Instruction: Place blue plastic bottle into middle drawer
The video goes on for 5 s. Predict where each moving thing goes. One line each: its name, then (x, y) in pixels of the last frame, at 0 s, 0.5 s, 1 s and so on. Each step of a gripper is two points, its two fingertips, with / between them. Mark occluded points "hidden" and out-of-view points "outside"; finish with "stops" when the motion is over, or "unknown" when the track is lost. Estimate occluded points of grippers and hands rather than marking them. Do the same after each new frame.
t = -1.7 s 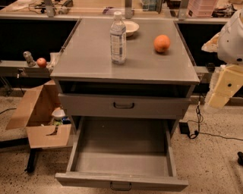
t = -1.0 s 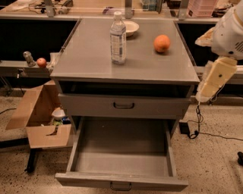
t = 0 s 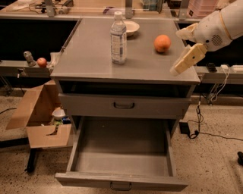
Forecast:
clear plastic bottle with blue label: (118, 39) (118, 39) (118, 39) (118, 39) (118, 39) (118, 39) (118, 39) (118, 39) (117, 39) (118, 32) (117, 29)
robot gripper: (173, 73)/(176, 34) (164, 69)/(169, 31) (151, 62)/(159, 28) (137, 54)/(148, 25) (127, 51)/(140, 24) (120, 50)/(133, 26) (116, 49)/(128, 28) (113, 47)/(123, 30) (112, 45)/(118, 34) (115, 41)/(120, 26) (114, 39)/(118, 23)

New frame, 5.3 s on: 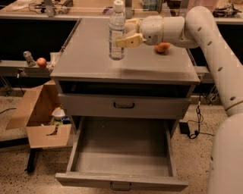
clear plastic bottle with blue label: (117, 32) (125, 43) (137, 64) (139, 88) (139, 100) (138, 123) (136, 150) (135, 151) (134, 151) (133, 150) (134, 147)
robot gripper: (114, 43)/(118, 26) (121, 55)/(126, 37) (134, 78)/(139, 58) (135, 100)/(140, 81) (135, 113)/(140, 93) (134, 134)/(139, 116) (131, 160)/(137, 143) (130, 160)/(137, 144) (130, 159)/(136, 144) (129, 158)/(135, 144) (130, 154)/(135, 141)

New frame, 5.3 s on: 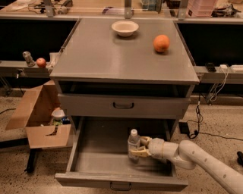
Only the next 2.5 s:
clear plastic bottle with blue label: (134, 145) (133, 146) (133, 148) (131, 142) (129, 136) (128, 131)
robot gripper: (130, 152)/(136, 139) (129, 153)/(135, 141) (129, 154)/(135, 142) (129, 157)/(137, 138) (130, 160)/(139, 135) (130, 162)/(140, 132)

